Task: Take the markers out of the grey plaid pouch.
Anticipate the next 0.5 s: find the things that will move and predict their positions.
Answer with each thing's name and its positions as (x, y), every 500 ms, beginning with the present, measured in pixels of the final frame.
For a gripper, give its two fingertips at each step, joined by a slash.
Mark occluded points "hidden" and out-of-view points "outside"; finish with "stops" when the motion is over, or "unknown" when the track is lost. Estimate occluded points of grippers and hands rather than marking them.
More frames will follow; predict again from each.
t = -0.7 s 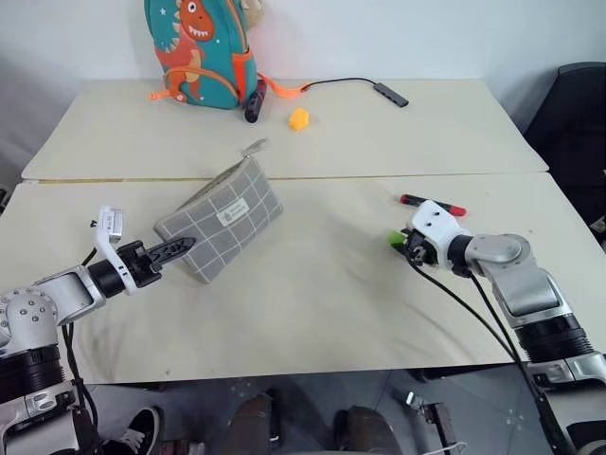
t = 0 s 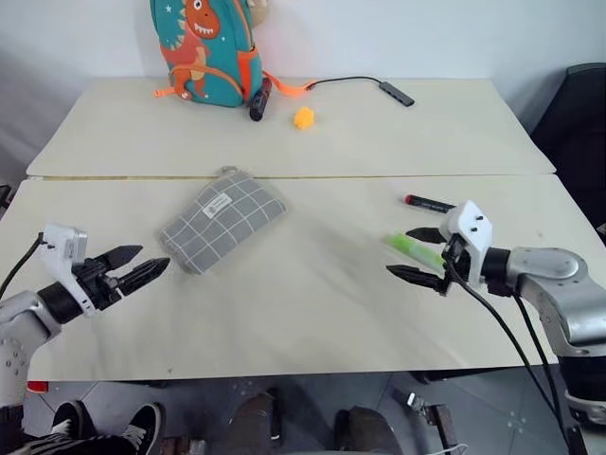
left gripper: (143, 246)/(170, 259) (99, 264)/(135, 281)
right gripper: (385, 267)/(405, 233) (436, 246)/(469, 223)

